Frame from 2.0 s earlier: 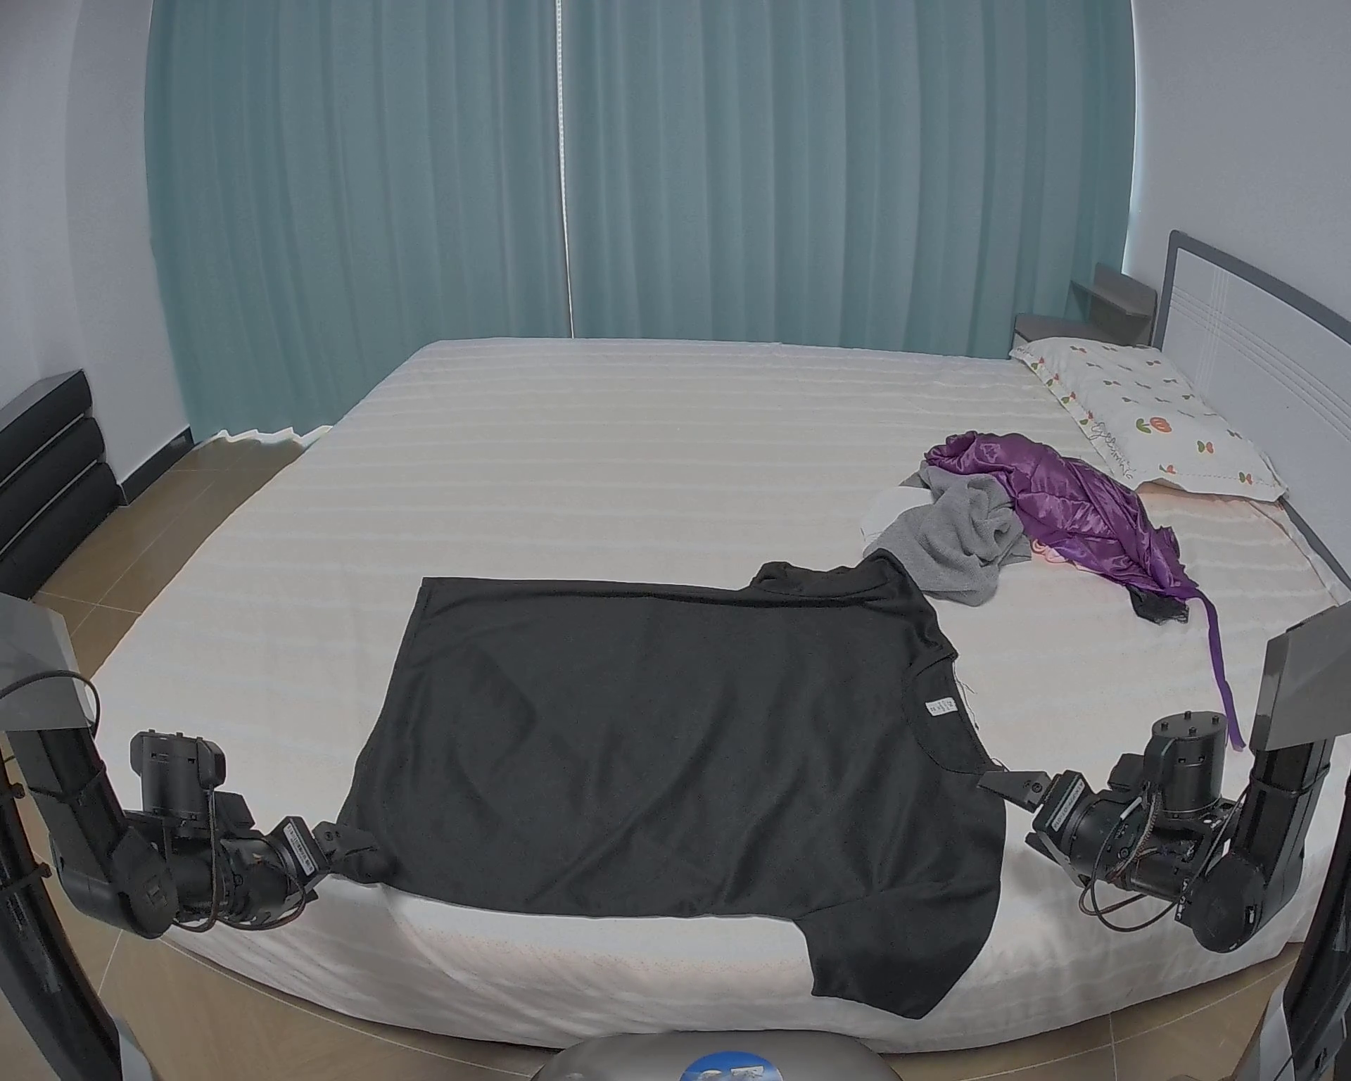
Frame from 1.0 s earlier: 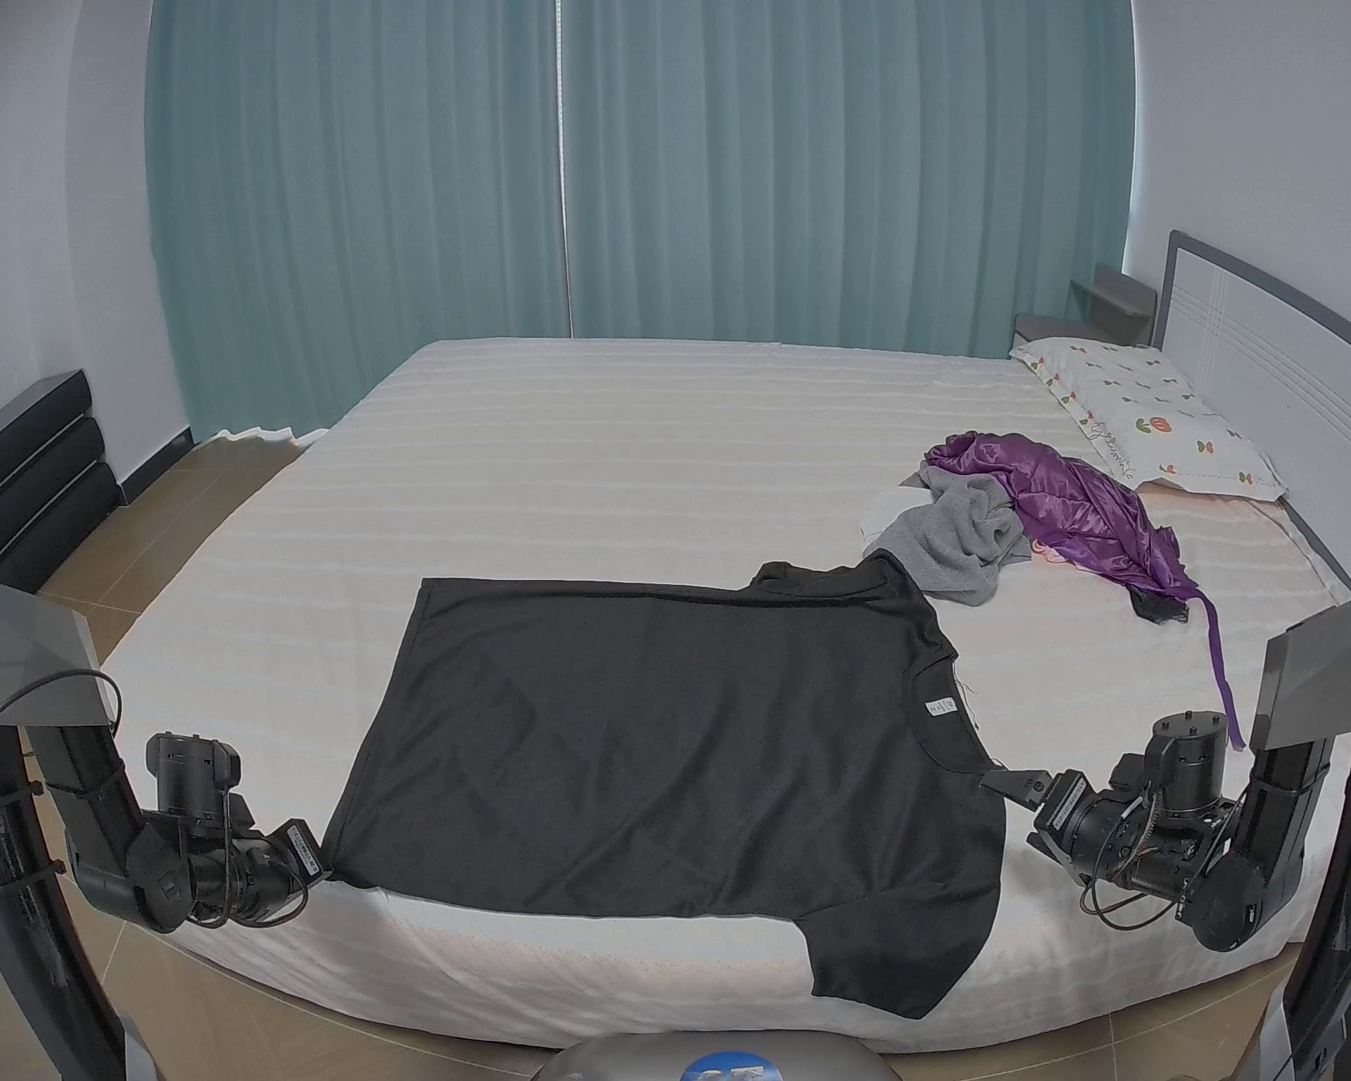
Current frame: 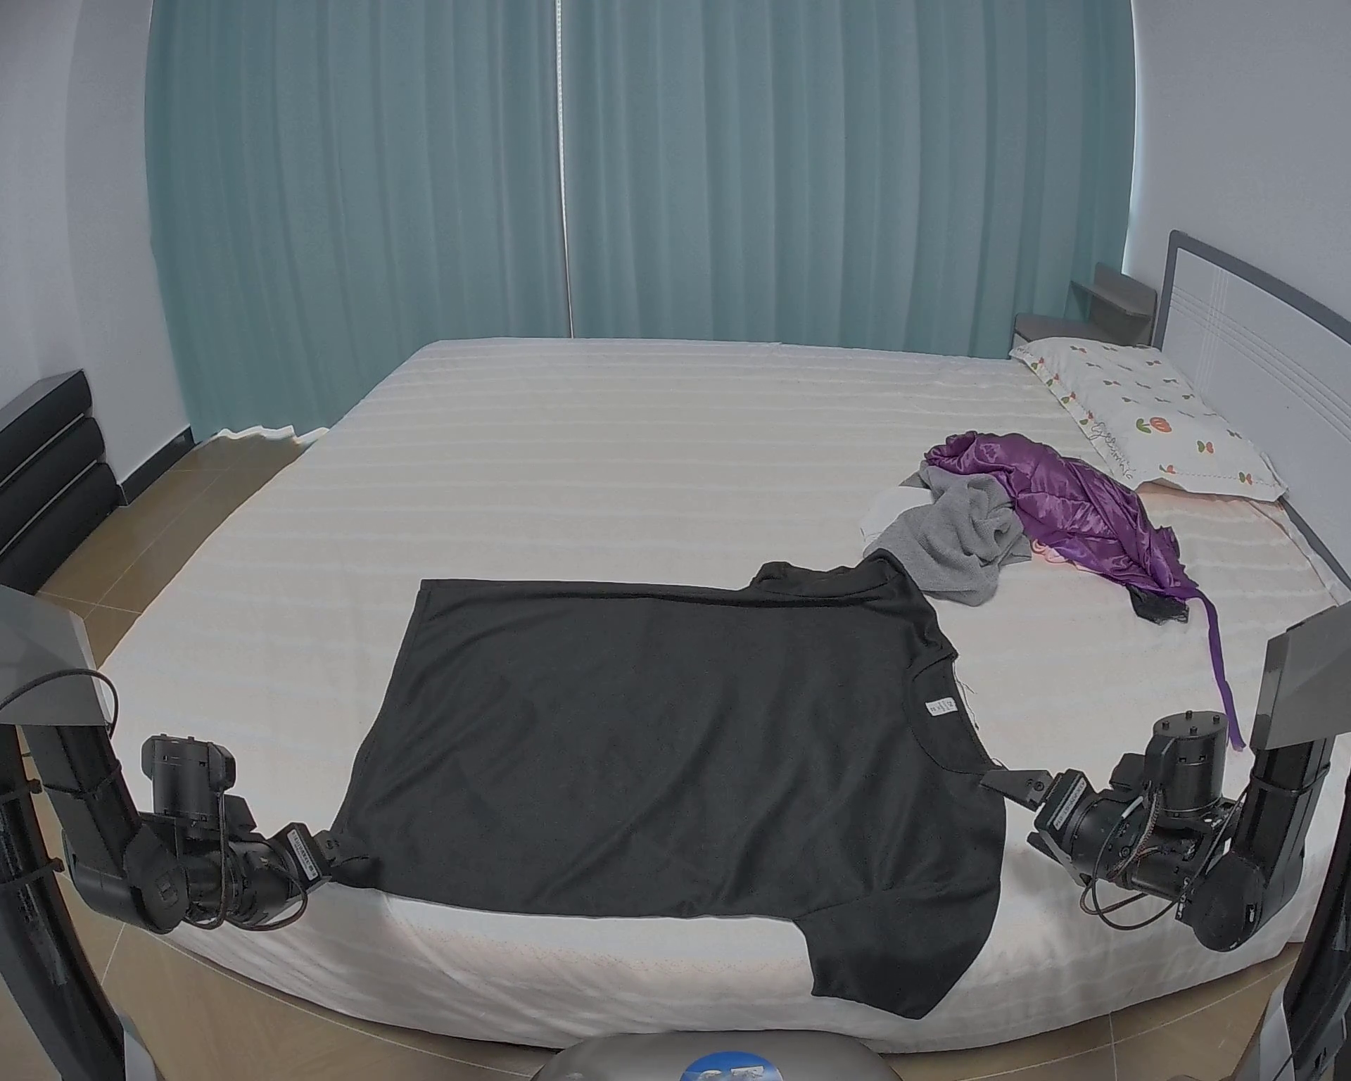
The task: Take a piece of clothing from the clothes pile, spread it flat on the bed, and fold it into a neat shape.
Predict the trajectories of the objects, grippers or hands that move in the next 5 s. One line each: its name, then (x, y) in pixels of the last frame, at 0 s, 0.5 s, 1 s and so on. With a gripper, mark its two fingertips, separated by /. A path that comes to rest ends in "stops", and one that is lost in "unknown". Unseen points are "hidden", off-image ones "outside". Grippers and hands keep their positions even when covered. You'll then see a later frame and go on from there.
robot's left gripper: (302, 889)/(361, 849) (329, 878)/(390, 830) (345, 861)/(351, 856) (338, 856)/(342, 853) stops
robot's right gripper: (988, 781)/(1032, 837) (988, 780)/(1032, 836) (988, 780)/(1032, 836) (983, 794)/(1029, 848) (958, 803)/(1002, 849) (982, 784)/(985, 787) (979, 759)/(982, 761) (974, 742)/(1020, 788) (953, 822)/(1003, 857) (939, 847)/(992, 877) (922, 851)/(976, 879)

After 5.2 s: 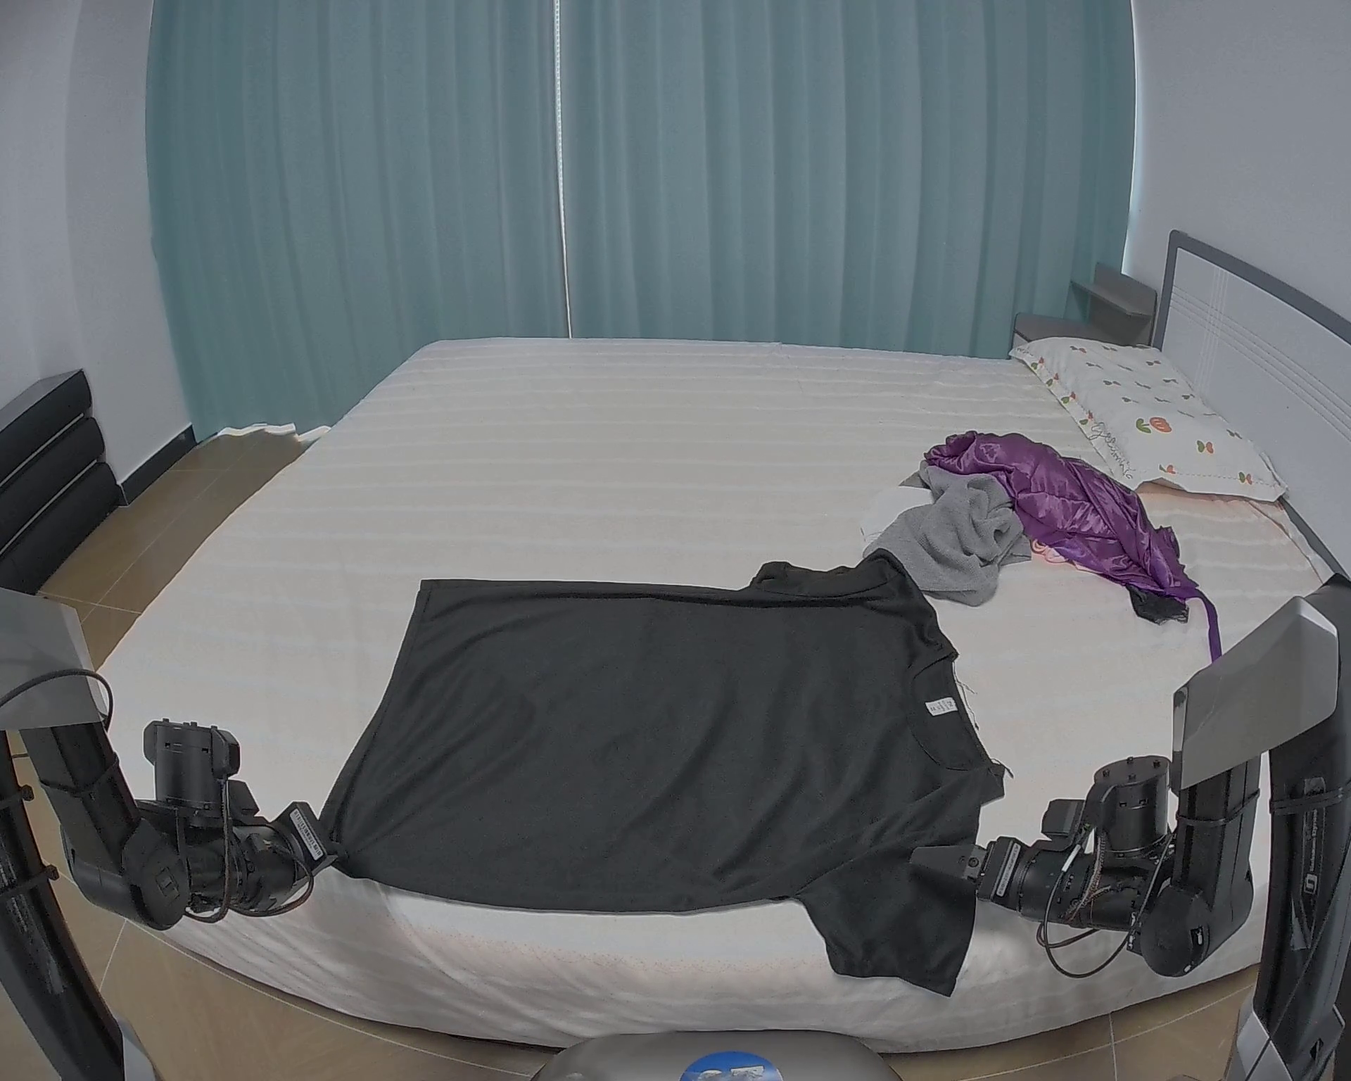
black T-shirt: (688, 750) (688, 750) (690, 752) (690, 766) (692, 790) (697, 807) (702, 824) (702, 806) (701, 779) (701, 770) (700, 768)
robot's left gripper: (337, 853)/(341, 850) (337, 854)/(341, 851) (331, 858)/(335, 855) (320, 879)/(324, 877) (313, 912)/(318, 910) (310, 952)/(315, 951) (301, 957)/(306, 956) (305, 862)/(309, 859) (323, 821)/(327, 818) (320, 838)/(324, 836) (326, 817)/(330, 814)
robot's right gripper: (917, 856)/(973, 882) (966, 879)/(969, 880) (1000, 873)/(1003, 874) (1019, 922)/(1023, 922) (1039, 950)/(1043, 951) (1060, 964)/(1064, 963) (1077, 979)/(1080, 978) (1071, 916)/(1074, 916) (1047, 822)/(1051, 823) (1048, 829)/(1052, 830) (1041, 794)/(1044, 795)

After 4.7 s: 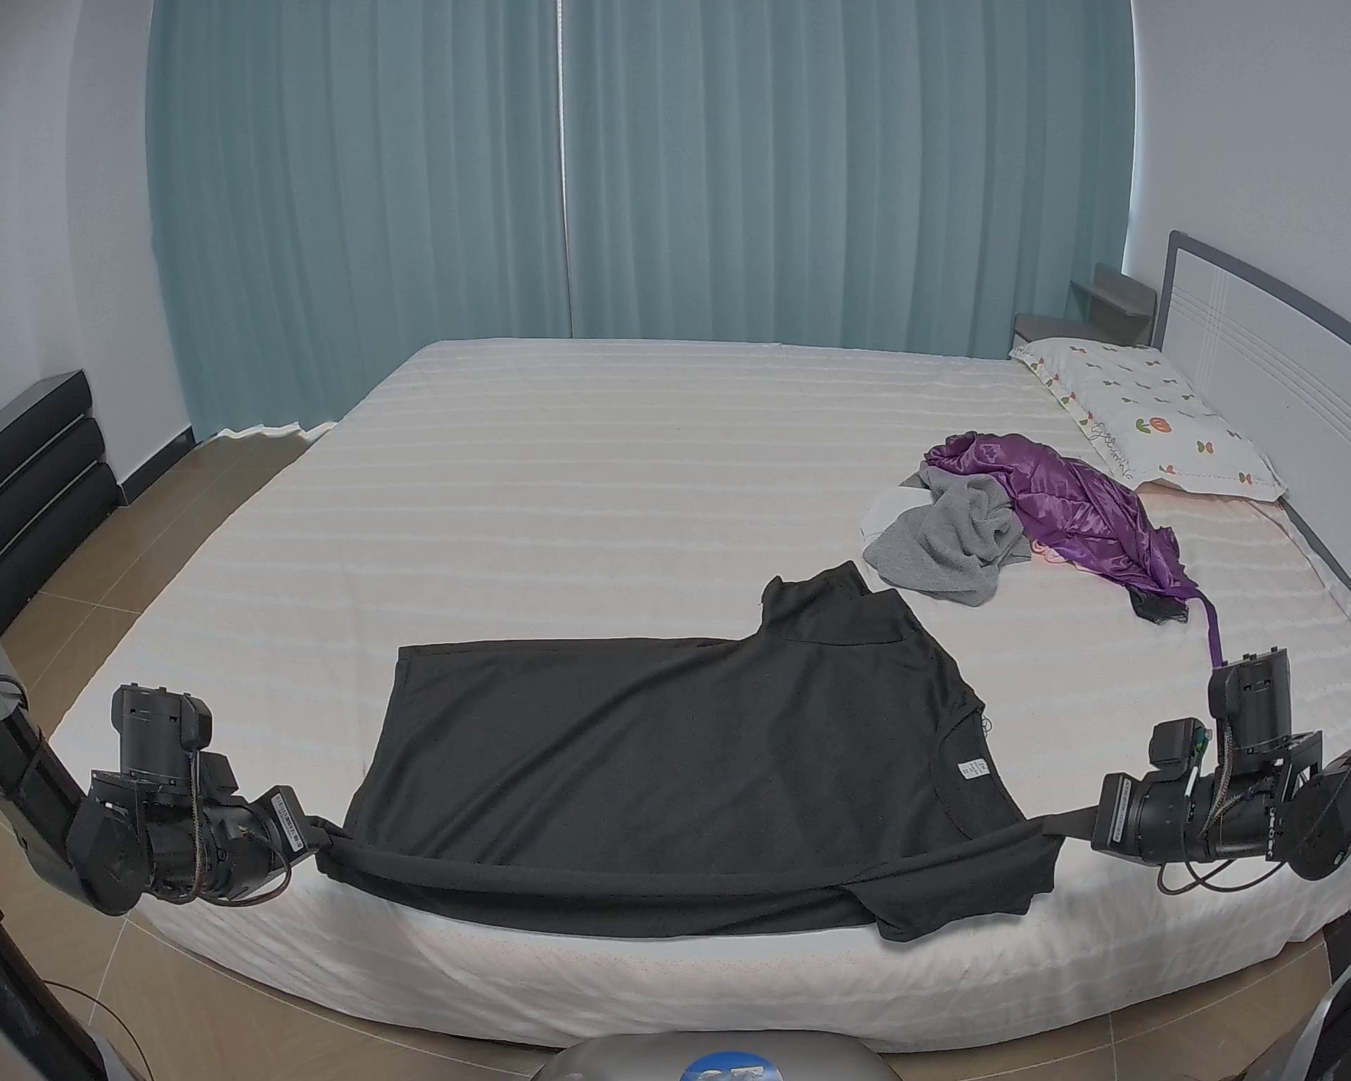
robot's left gripper: (319, 840)/(324, 837) (330, 806)/(334, 803) (332, 810)/(336, 807) (360, 801)/(364, 798) (368, 822)/(407, 790) (335, 808)/(396, 749) (340, 815)/(397, 747) (382, 865)/(451, 805) (394, 858)/(462, 800) (385, 810)/(439, 737) (375, 778)/(418, 698)
robot's right gripper: (1049, 826)/(1052, 827) (1032, 787)/(1035, 789) (1028, 790)/(1031, 792) (1005, 771)/(1009, 773) (972, 777)/(997, 791) (972, 752)/(1024, 803) (992, 758)/(1031, 821) (989, 779)/(1029, 840) (981, 792)/(1023, 851) stops

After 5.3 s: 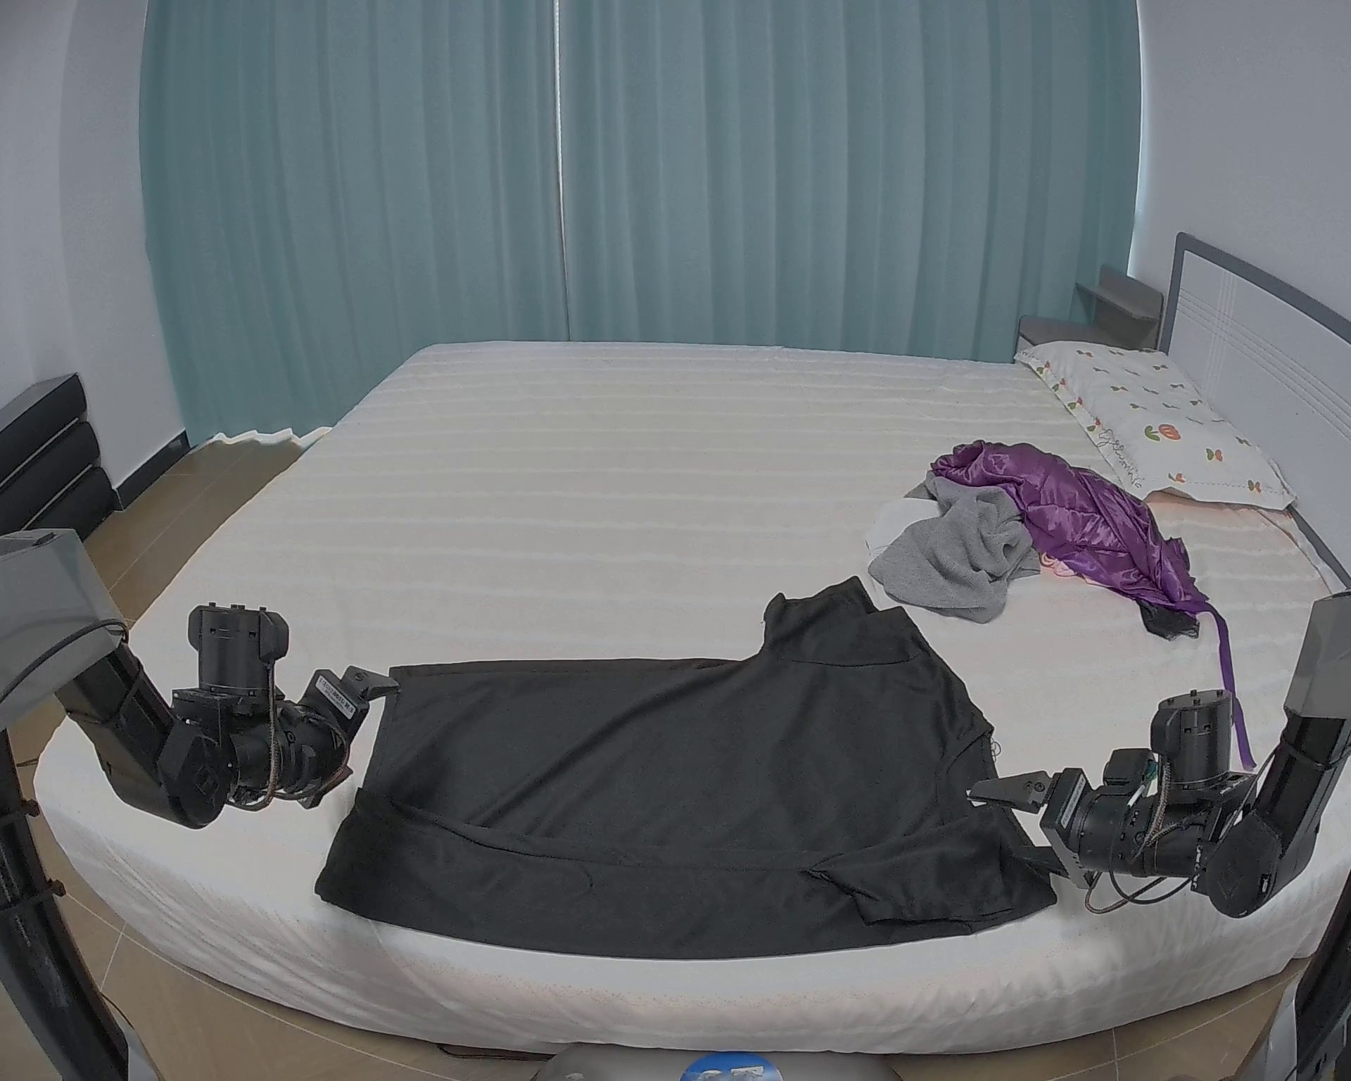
robot's left gripper: (349, 766)/(394, 687) (344, 819)/(406, 760) (374, 806)/(378, 803) (362, 806)/(366, 802) (363, 807)/(367, 803) (363, 808)/(367, 804) (360, 807)/(363, 804) (354, 806)/(358, 803) (350, 805)/(353, 802) (357, 813)/(361, 810) (337, 838)/(389, 786)
robot's right gripper: (975, 793)/(1018, 851) (976, 794)/(1019, 852) (978, 788)/(1020, 843) (960, 779)/(1009, 819) (952, 798)/(987, 812) (989, 800)/(991, 801) (999, 785)/(1002, 786) (1001, 780)/(1004, 781) (1000, 773)/(1002, 774) (992, 781)/(995, 783) (965, 782)/(1006, 809)

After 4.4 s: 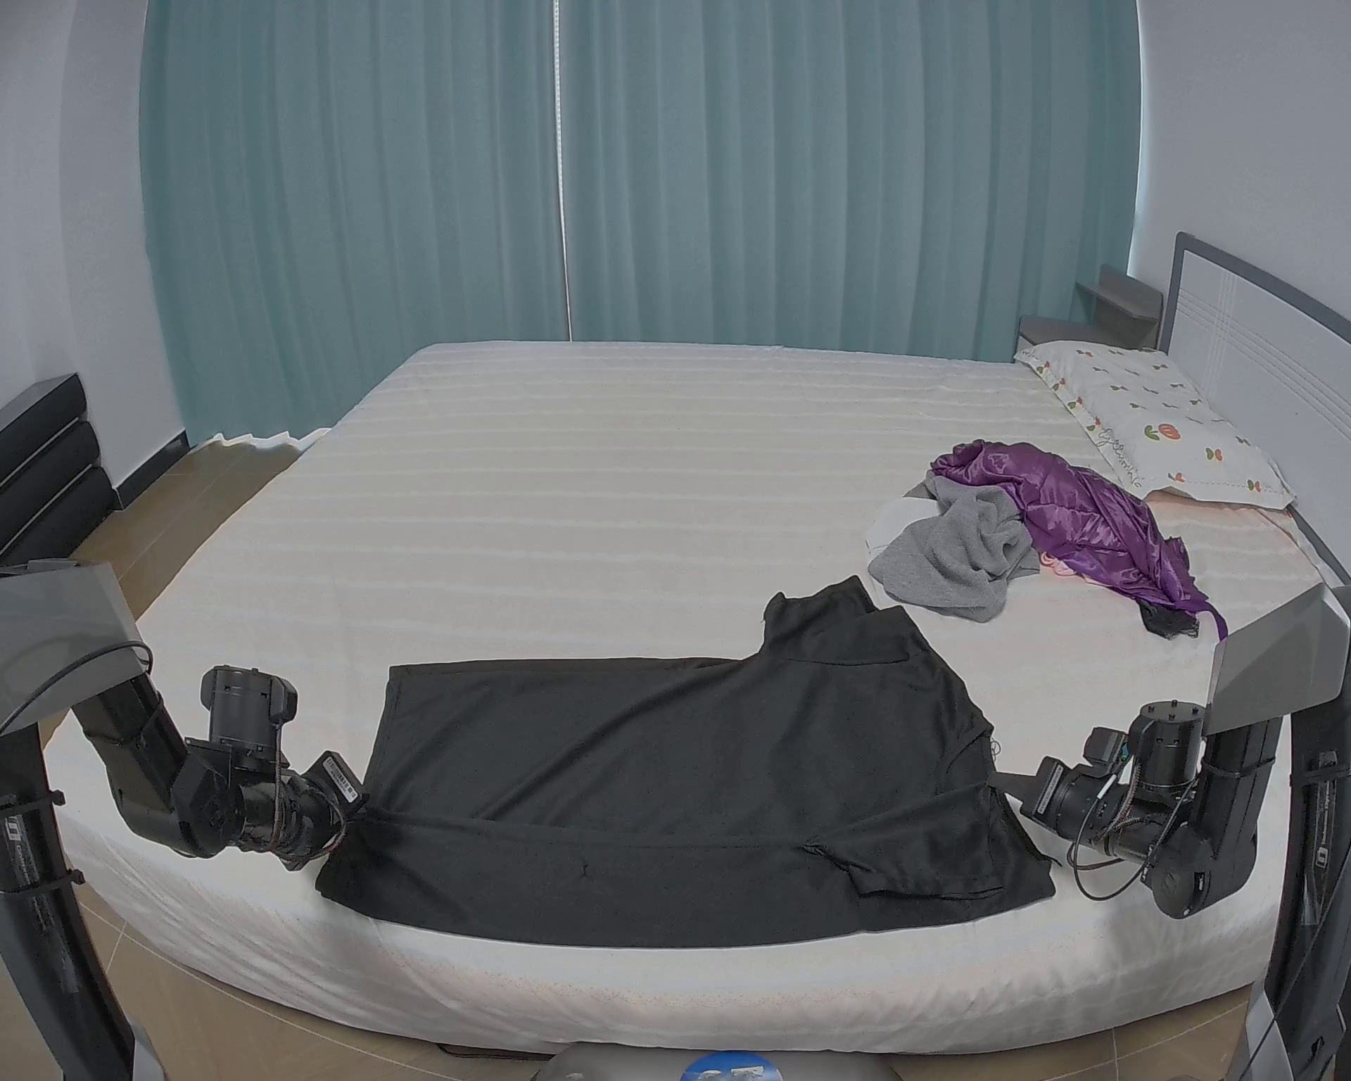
robot's left gripper: (356, 812)/(360, 809) (346, 830)/(378, 798) (322, 818)/(381, 753) (317, 741)/(374, 669) (374, 694)/(425, 626) (383, 661)/(431, 599) (381, 681)/(430, 624) (384, 689)/(433, 633) (392, 658)/(395, 655) (383, 651)/(385, 647) (377, 651)/(379, 647)
robot's right gripper: (993, 778)/(996, 780) (972, 787)/(998, 803) (988, 746)/(1020, 801) (1002, 733)/(1029, 793) (991, 742)/(1020, 801) (987, 750)/(1016, 808) stops

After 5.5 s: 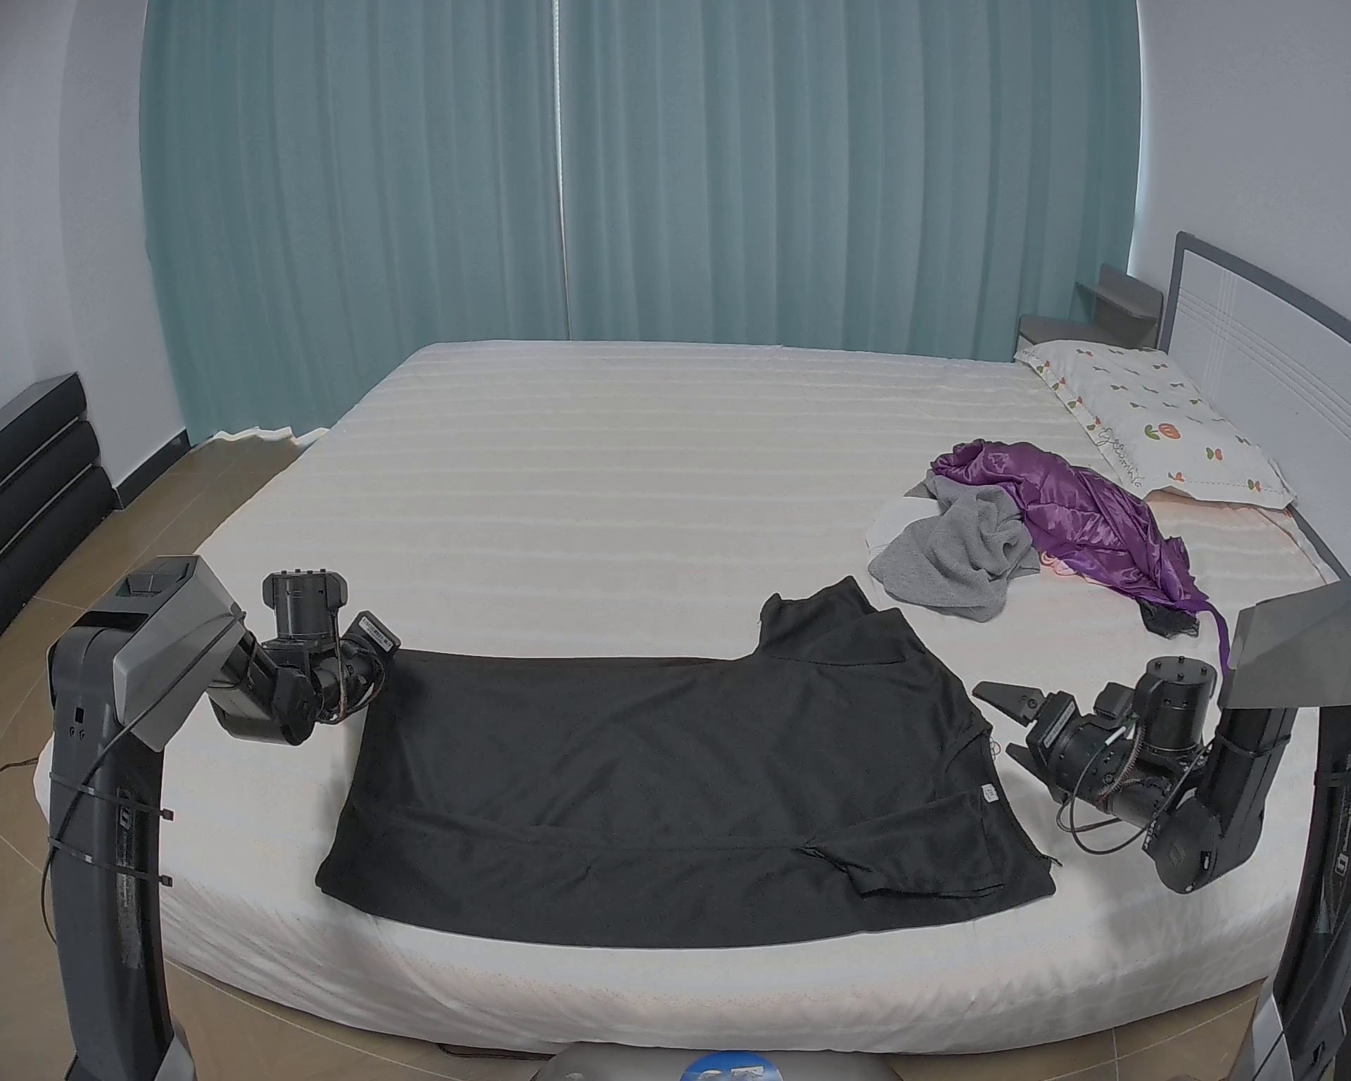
robot's right gripper: (979, 692)/(1011, 749) (914, 646)/(962, 696) (877, 590)/(933, 633) (884, 611)/(913, 631) (910, 617)/(913, 620) (894, 603)/(921, 627) (886, 601)/(912, 623) (905, 611)/(907, 613) (926, 613)/(929, 616) (885, 591)/(935, 635) (905, 616)/(907, 618)

